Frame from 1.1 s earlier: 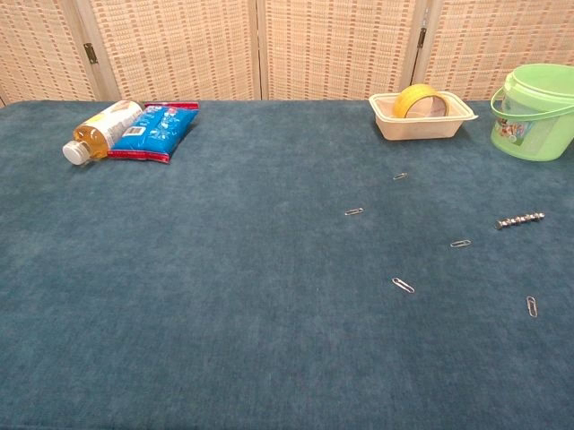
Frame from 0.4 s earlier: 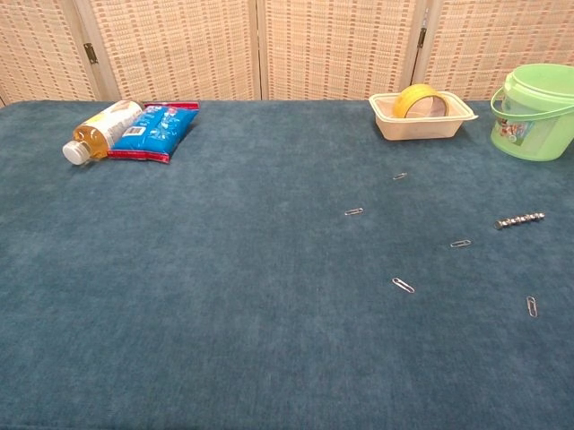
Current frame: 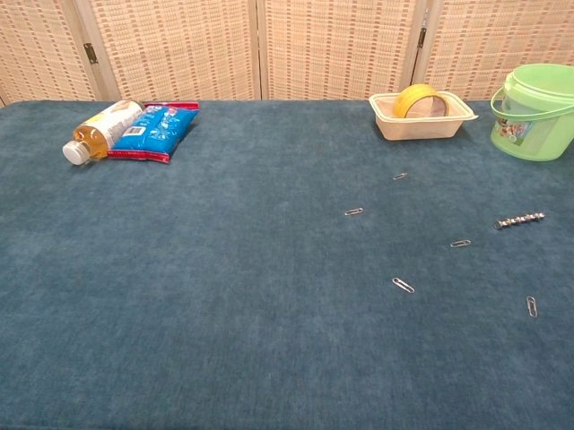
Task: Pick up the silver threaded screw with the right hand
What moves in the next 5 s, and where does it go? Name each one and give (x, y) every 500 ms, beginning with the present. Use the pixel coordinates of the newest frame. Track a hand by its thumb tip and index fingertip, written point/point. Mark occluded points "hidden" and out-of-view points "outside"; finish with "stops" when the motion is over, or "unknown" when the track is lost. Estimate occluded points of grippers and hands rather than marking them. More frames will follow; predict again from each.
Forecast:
silver magnetic bead rod: (519, 220) (519, 220) (519, 220) (519, 220) (519, 220) (519, 220) (519, 220) (518, 220) (516, 219) (512, 213) (513, 201)
right hand: outside (572, 224)/(553, 189) (572, 224)/(537, 191) (561, 228)/(538, 206) (547, 225)/(533, 208) (540, 224)/(530, 211) (539, 222)/(533, 213) (536, 221)/(530, 213) (534, 221)/(529, 213) (532, 216)/(528, 207) (534, 201)/(530, 192)

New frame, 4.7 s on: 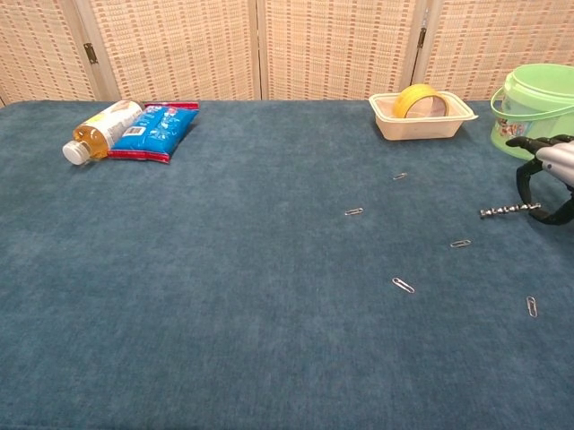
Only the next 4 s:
silver magnetic bead rod: (509, 210) (515, 195) (508, 196) (496, 206) (487, 221) (496, 212) (556, 201) hidden hidden
silver paper clip: (460, 244) (460, 244) (460, 244) (460, 244) (461, 242) (469, 229) (528, 217) hidden hidden
right hand: (531, 212)/(527, 203) (536, 194)/(533, 184) (529, 193)/(525, 183) (516, 203)/(512, 192) (505, 219)/(501, 208) (515, 209)/(510, 198) (565, 200)/(564, 188) outside outside

